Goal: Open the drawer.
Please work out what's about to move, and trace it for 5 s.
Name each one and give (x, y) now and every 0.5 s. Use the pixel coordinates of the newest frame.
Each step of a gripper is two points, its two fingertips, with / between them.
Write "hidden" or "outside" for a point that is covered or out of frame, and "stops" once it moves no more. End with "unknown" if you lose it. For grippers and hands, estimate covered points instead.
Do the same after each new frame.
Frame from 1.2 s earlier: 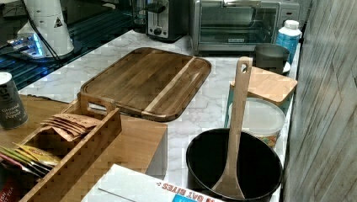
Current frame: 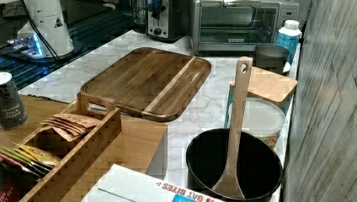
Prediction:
wooden drawer with black handle: (68, 135) (68, 135) (68, 135) (68, 135) (68, 135) (68, 135) (68, 135) (68, 135) (69, 134) (71, 131) (75, 126)
black robot gripper: (136, 19)/(157, 12) (124, 43)/(146, 33) (113, 64)/(136, 51) (104, 79)/(125, 64) (94, 95)/(114, 78) (91, 101)/(114, 87) (87, 107)/(114, 96) (87, 109)/(117, 100) (92, 109)/(121, 100) (98, 108)/(124, 99) (101, 105)/(122, 93)

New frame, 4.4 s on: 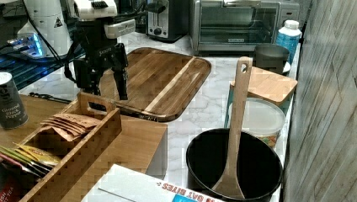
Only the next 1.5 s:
wooden drawer with black handle: (70, 132) (74, 127) (81, 119) (93, 105)
black robot gripper: (97, 108)/(124, 100) (101, 105)/(122, 94) (109, 99)/(129, 86) (124, 88)/(146, 77)

